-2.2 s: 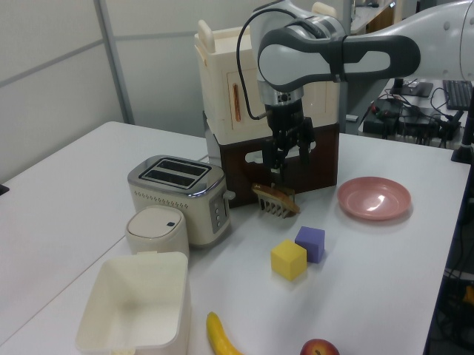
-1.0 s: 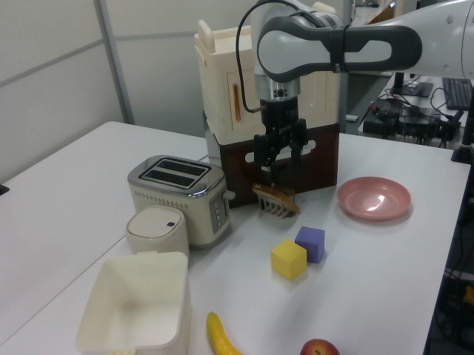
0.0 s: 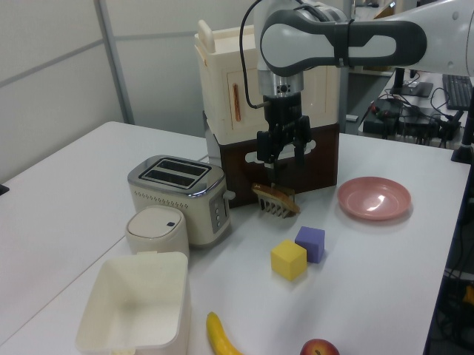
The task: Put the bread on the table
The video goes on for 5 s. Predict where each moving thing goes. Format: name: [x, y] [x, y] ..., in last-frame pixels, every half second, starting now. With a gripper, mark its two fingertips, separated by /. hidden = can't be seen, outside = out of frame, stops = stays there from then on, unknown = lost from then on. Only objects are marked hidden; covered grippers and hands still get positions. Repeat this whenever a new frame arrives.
gripper: [299, 165]/[275, 178] [302, 167]/[278, 181] [301, 176]/[277, 191] [304, 179]/[281, 194] [303, 184]/[280, 200] [259, 251]/[241, 278] outside outside outside outside [230, 336]/outside

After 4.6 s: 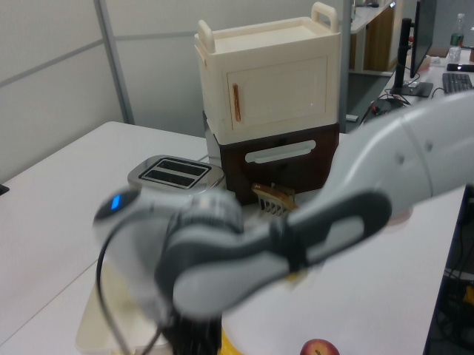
gripper: outside [231, 352]/outside outside outside outside [234, 327]/[233, 329] [264, 259]/[257, 265] [280, 221]/[253, 243] [267, 235]/[243, 260] outside outside

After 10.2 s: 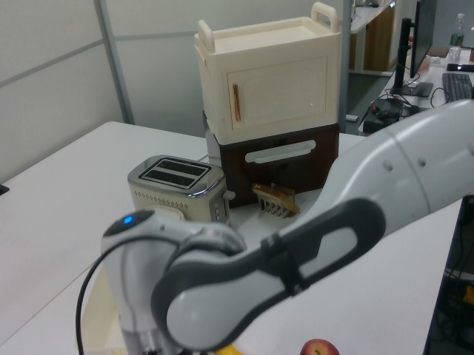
striped bread roll: hidden hidden hidden hidden hidden hidden hidden hidden [258, 268] [261, 307] [255, 335]
gripper: outside outside outside outside outside outside outside outside [231, 303]/[227, 307] [275, 227]/[262, 243] [295, 188]/[276, 209]

